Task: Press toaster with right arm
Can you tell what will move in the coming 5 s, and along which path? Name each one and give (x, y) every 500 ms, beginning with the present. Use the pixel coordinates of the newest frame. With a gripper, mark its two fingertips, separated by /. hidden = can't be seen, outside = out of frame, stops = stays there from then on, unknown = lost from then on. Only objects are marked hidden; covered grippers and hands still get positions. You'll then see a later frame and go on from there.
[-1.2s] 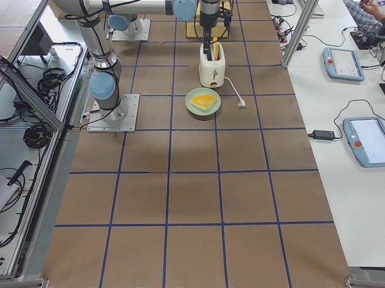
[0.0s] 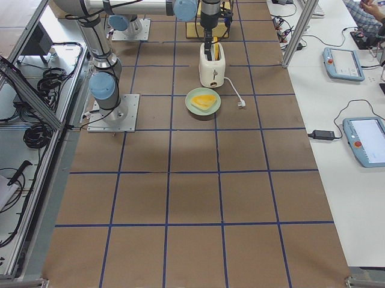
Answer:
toaster lever: (215, 73) (215, 73) (215, 73) (215, 73) (215, 73) (215, 75) (215, 77) (215, 79) stops
black robot gripper: (206, 54)/(206, 52) (209, 56)/(210, 55) (211, 58)/(213, 58) (213, 63)/(215, 63) (214, 70)/(216, 70) (215, 74)/(217, 74) (215, 76)/(217, 76) (215, 78)/(217, 78) (215, 80)/(217, 80) (214, 81)/(216, 81) (215, 77)/(216, 77)

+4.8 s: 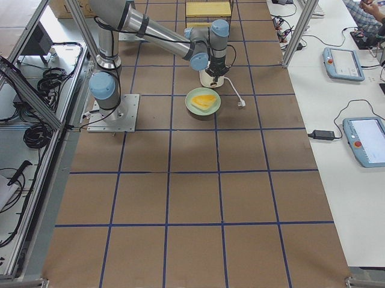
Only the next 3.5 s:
toaster lever: (215, 82) (215, 79) (215, 75) stops
black robot gripper: (214, 81)/(216, 81) (215, 73)/(217, 73) (216, 65)/(218, 65) (214, 57)/(216, 57) (207, 50)/(207, 49) stops

